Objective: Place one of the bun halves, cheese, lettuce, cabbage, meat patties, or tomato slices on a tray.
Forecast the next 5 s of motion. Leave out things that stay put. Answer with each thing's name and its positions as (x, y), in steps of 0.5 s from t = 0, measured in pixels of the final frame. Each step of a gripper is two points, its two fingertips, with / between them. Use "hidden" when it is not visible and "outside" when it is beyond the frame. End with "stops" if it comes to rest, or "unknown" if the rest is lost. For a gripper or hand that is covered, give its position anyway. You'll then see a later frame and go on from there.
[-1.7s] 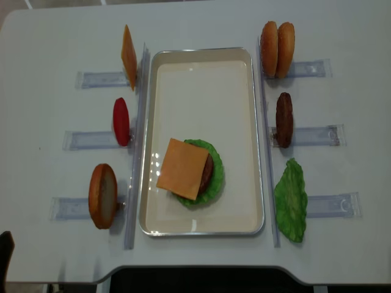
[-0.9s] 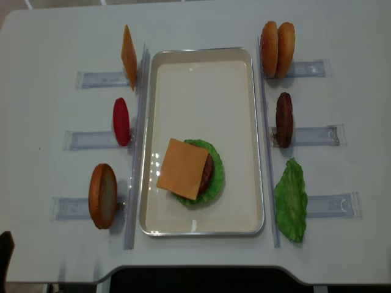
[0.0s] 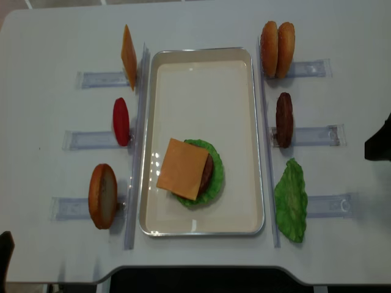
right gripper: (366, 158)/(390, 162) (363, 108)/(390, 112) (357, 56)/(390, 61) (345, 29)/(384, 34) (323, 27)/(362, 32) (283, 28)/(322, 34) (252, 28)/(291, 34) (248, 30)/(287, 35) (245, 32)/(283, 35) (245, 32)/(282, 35) (246, 37)/(282, 37)

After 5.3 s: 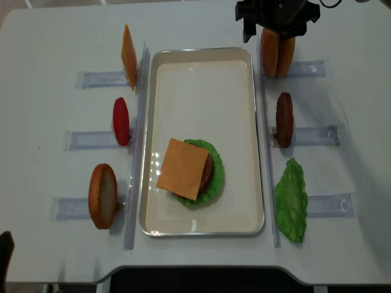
sesame top bun half: (269, 49) (269, 49) (267, 48) (268, 45) (269, 42) (269, 40) (260, 34) (230, 67) (203, 110) (185, 130) (183, 135)
right gripper: (245, 42)/(281, 42) (243, 49)/(279, 49) (247, 51)/(276, 49) (252, 47)/(276, 45) (257, 43)/(276, 42) (263, 39)/(277, 39) (255, 30)/(268, 30) (228, 60)/(242, 62) (206, 101)/(220, 105) (191, 122)/(205, 128) (189, 126)/(202, 133)

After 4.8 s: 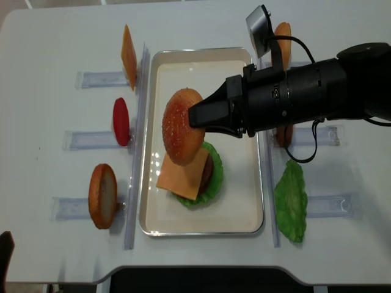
sesame top bun half: (184, 126) (181, 147) (175, 156) (177, 159) (178, 160) stops
right gripper: (190, 118)/(203, 126) (186, 137)/(200, 144) (181, 146)/(195, 153) (182, 150)/(196, 156) (183, 151)/(196, 157) stops

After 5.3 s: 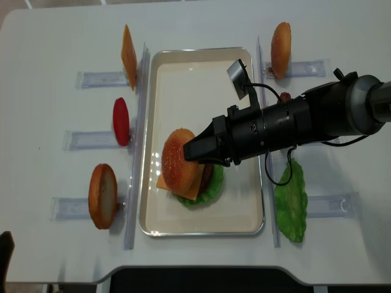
sesame top bun half: (181, 161) (181, 162) (184, 162) (188, 162) stops
right gripper: (185, 153)/(198, 159) (185, 154)/(198, 159) (187, 155)/(201, 160) (191, 156)/(207, 161) (198, 143)/(213, 148) (226, 119)/(241, 124) (292, 99)/(301, 109) (372, 90)/(374, 108) (384, 116)/(387, 131) outside outside

